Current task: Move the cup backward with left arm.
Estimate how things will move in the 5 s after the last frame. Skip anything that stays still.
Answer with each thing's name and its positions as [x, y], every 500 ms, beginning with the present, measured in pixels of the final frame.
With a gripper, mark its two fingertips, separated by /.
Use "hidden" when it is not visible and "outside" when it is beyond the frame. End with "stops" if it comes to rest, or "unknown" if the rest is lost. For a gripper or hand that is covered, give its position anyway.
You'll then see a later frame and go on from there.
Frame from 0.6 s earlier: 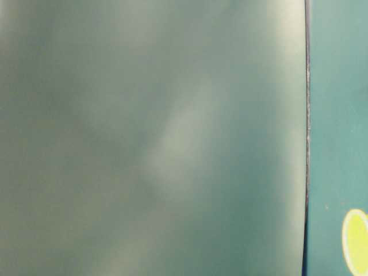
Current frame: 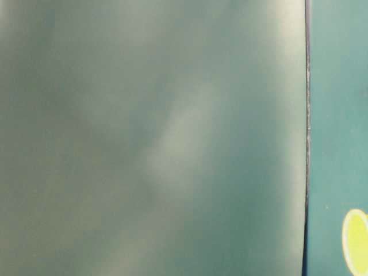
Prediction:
yellow plastic cup: [359, 244] [359, 244] [359, 244] [359, 244] [359, 244] [359, 243] [359, 241] [359, 237] [359, 230] [356, 224] [348, 218]
robot's left gripper: outside outside outside outside [294, 265]/outside [317, 257]/outside [336, 237]/outside [339, 215]/outside [350, 200]/outside [341, 196]/outside [325, 195]/[351, 198]

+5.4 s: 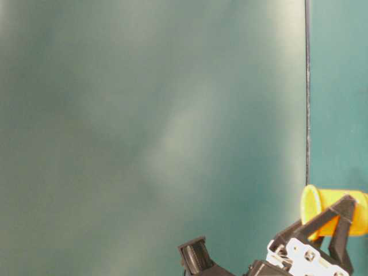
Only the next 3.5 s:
yellow plastic cup: [336, 212] [319, 211] [306, 212] [301, 210] [299, 209] [295, 208] [292, 206] [289, 204]
robot's left gripper: [305, 192]/[324, 187] [287, 197]/[301, 186] [276, 202]/[288, 188] [272, 201]/[283, 185] [271, 202]/[281, 185] [267, 200]/[275, 184] [266, 200]/[274, 184] [261, 198]/[269, 182]

